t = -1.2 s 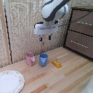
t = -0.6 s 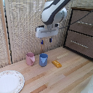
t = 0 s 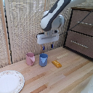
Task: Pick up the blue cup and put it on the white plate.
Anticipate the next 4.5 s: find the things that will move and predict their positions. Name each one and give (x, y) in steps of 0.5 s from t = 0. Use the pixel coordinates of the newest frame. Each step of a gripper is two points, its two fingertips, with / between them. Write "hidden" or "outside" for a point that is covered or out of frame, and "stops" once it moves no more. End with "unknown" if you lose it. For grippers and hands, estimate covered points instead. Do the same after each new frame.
blue cup: (43, 60) (43, 60) (43, 60) (43, 60) (43, 58) (43, 51) (38, 46) (28, 47) (19, 58) (10, 68)
gripper: (52, 47)/(45, 49) (51, 54)/(44, 55) (51, 58)/(44, 59) (50, 58)/(45, 59) (47, 58)/(47, 58) (49, 49)/(48, 49) (43, 43)/(42, 43) (33, 45)/(33, 45) (22, 52)/(22, 53) (13, 65)/(12, 65)

